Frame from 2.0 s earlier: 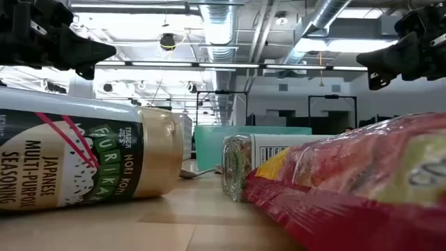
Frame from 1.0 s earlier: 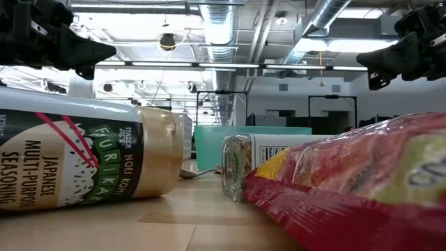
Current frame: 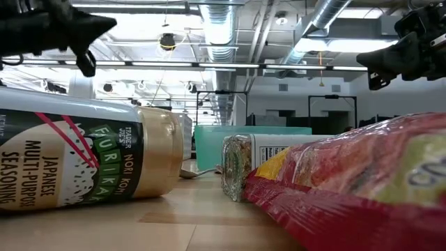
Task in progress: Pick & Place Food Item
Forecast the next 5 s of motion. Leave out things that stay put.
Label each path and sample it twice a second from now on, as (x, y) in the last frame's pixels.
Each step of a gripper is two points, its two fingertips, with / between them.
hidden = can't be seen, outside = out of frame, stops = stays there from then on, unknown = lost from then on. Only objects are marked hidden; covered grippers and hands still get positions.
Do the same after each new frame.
green and pink snack packet: hidden hidden hidden hidden hidden hidden hidden hidden hidden (162, 26) (160, 50)
robot's left gripper: (117, 22)/(117, 22) (122, 15)/(122, 15) outside outside outside (124, 47)/(106, 27) (139, 116)/(126, 113) (133, 139)/(126, 141) (118, 136)/(118, 136) (155, 28)/(155, 28) (157, 32)/(157, 32)
robot's right gripper: (357, 60)/(357, 60) (357, 60)/(357, 60) outside outside outside outside outside outside outside stops

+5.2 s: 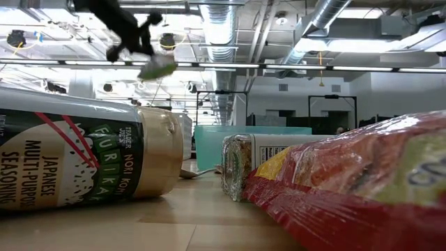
green and pink snack packet: (158, 67) (133, 95) hidden hidden hidden hidden hidden hidden hidden hidden hidden
robot's left gripper: (158, 58)/(158, 58) (132, 89)/(132, 89) (121, 101)/(121, 101) (119, 105)/(119, 105) (117, 105)/(121, 105) (127, 92)/(137, 89) (147, 6)/outside outside outside outside outside

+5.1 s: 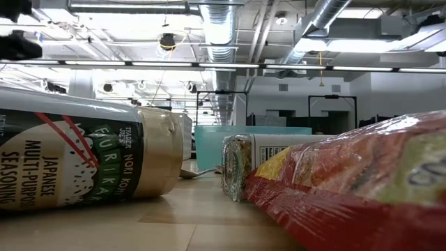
blue and yellow snack packet: hidden hidden hidden hidden hidden (141, 52) (154, 66) (167, 79) (171, 98) (160, 106) (151, 112)
robot's left gripper: outside outside outside outside (22, 75)/(22, 75) (154, 22)/(154, 22) (169, 34)/(169, 34) (171, 67)/(171, 67) (175, 87)/(175, 87) (157, 95)/(157, 95) (150, 103)/(150, 103)

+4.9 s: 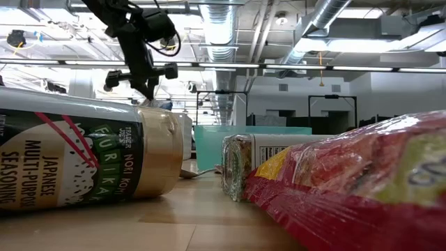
robot's left gripper: (152, 99)/(152, 99) (149, 106)/(150, 106) (146, 104)/(157, 102) (172, 69)/(181, 64) (178, 3)/outside outside outside outside outside outside (109, 21)/outside

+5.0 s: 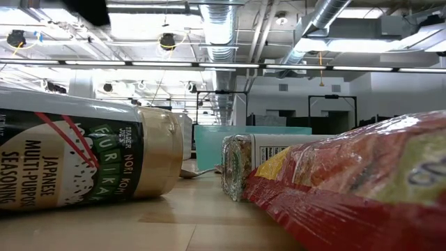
furikake seasoning jar with gold lid: (73, 151) (75, 151) (85, 151) (126, 88) (166, 25) (212, 0) (241, 0) (241, 0) (241, 0) (243, 1) (275, 14)
robot's left gripper: (109, 21)/outside (80, 101)/(54, 63) (84, 152)/(66, 154) (108, 158)/(105, 169) (163, 46)/(168, 21) outside outside outside outside outside (191, 39)/(194, 28)
robot's right gripper: outside outside outside outside outside outside outside outside outside outside outside/(282, 12)

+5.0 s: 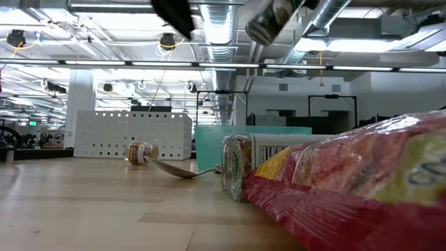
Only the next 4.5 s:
furikake seasoning jar with gold lid: (275, 14) (257, 39) (240, 66) (233, 98) (228, 123) (224, 127) (220, 129) (220, 134) (221, 139) (221, 139)
robot's left gripper: (191, 39)/(194, 28) (127, 57)/(124, 49) (127, 44)/(132, 30) (139, 40)/(146, 30) stops
robot's right gripper: outside/(282, 12) (264, 26)/(267, 43) (235, 50)/(247, 61) (223, 81)/(236, 89) (222, 115)/(233, 119) (216, 114)/(228, 117) stops

